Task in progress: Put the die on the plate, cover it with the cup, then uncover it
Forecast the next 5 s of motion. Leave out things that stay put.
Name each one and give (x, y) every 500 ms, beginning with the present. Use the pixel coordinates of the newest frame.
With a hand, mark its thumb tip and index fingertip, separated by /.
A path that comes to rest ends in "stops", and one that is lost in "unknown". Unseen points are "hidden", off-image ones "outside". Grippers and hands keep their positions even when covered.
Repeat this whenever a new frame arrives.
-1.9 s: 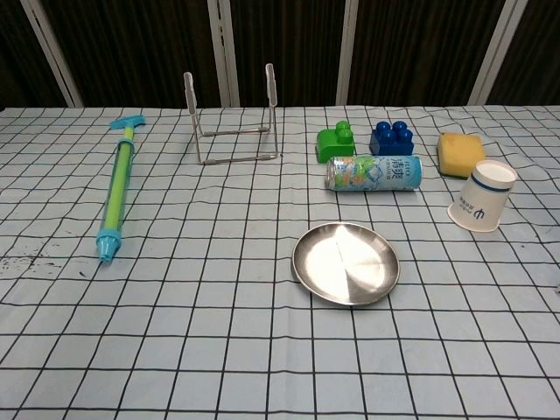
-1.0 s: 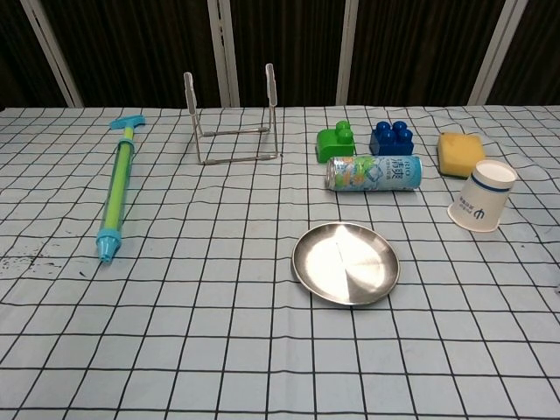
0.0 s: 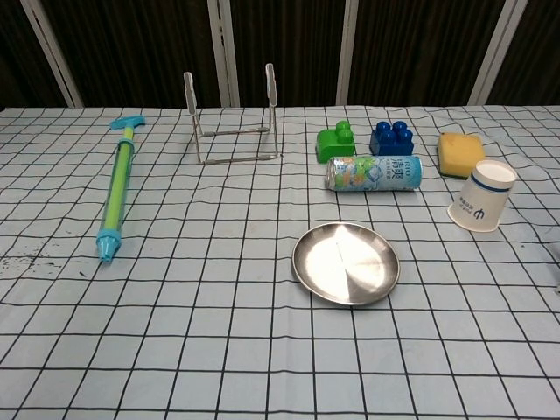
small white die: hidden hidden hidden hidden hidden hidden hidden hidden (466, 182) (399, 207) (347, 243)
five-fingered robot hand: outside (558, 284)/(553, 268) (558, 280)/(550, 262) outside outside outside outside outside (468, 190)/(464, 171) (401, 213)/(396, 196) (350, 251)/(346, 234)

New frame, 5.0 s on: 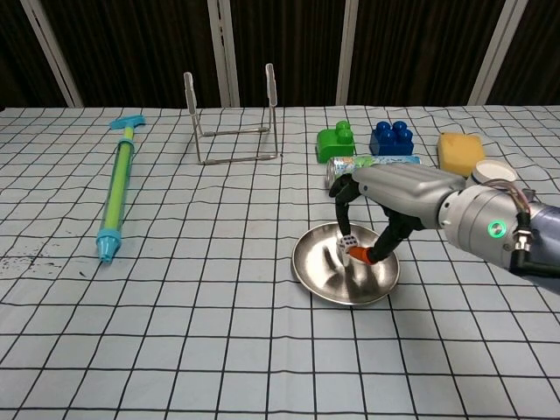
small white die: (347, 243) (347, 253) (336, 257) (332, 257) stops
white paper cup: (482, 198) (482, 198) (482, 198) (482, 198) (482, 198) (482, 198) (481, 198) (488, 199) (493, 199) (496, 200) (486, 194)
five-fingered robot hand: (350, 251)/(346, 234) (349, 259)/(344, 243) (351, 272)/(328, 228) (372, 248)/(334, 174) (437, 205)/(411, 137) (456, 206)/(430, 153) (479, 199)/(458, 157) (492, 191)/(476, 159) (499, 191)/(483, 161) (505, 192)/(488, 165) (493, 186)/(480, 162)

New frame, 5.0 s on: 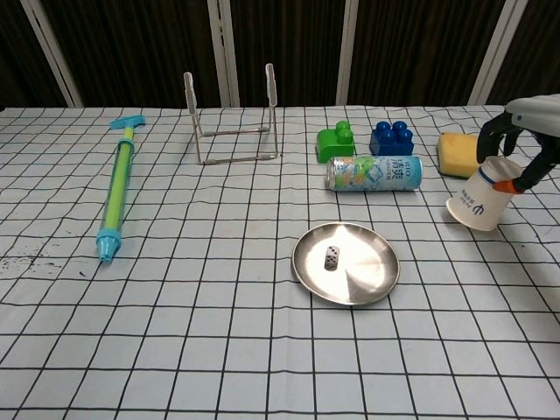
white paper cup: (486, 194) (444, 187) (413, 226) (358, 234) (339, 246) (342, 247) (350, 249) (353, 248) (356, 248) (351, 249) (333, 247)
round metal plate: (346, 263) (346, 263) (346, 263) (346, 263) (346, 263) (347, 264) (347, 264) (347, 264) (347, 264) (344, 264) (334, 263)
five-fingered robot hand: (493, 186)/(480, 162) (457, 183)/(438, 151) (426, 228)/(403, 190) (367, 234)/(347, 200) (346, 246)/(326, 213) (347, 249)/(326, 218) (356, 253)/(321, 207) (367, 249)/(330, 203) (368, 249)/(339, 211) (363, 250)/(337, 215) (341, 247)/(317, 214)

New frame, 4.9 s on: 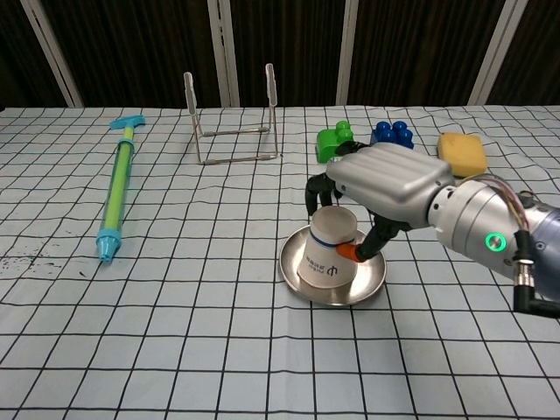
white paper cup: (329, 249) (349, 242) (349, 246) (330, 245) (333, 221) (346, 214) (351, 225) (331, 235) (334, 206) (381, 159) (479, 126)
round metal plate: (333, 264) (341, 255) (342, 257) (336, 258) (337, 244) (343, 238) (351, 234) (355, 236) stops
five-fingered robot hand: (337, 249)/(312, 215) (359, 243)/(334, 209) (358, 248)/(331, 213) (337, 247)/(312, 213) (340, 224)/(320, 191) (354, 217)/(334, 185) (356, 238)/(334, 203) (331, 261)/(307, 221) (331, 230)/(313, 190) (372, 183)/(363, 139) (458, 144)/(474, 96)

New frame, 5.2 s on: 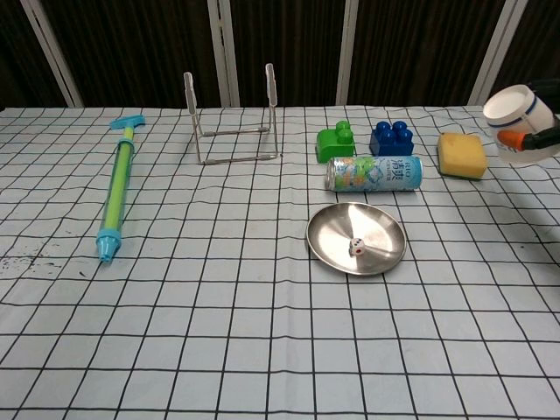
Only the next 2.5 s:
white paper cup: (522, 123) (540, 163) (514, 166) (495, 188) (513, 193) (513, 193)
five-fingered robot hand: (498, 136)/(523, 89) (520, 169)/(549, 129) (491, 171)/(519, 135) (466, 207)/(499, 158) (487, 178)/(506, 121) (557, 196)/(558, 123)

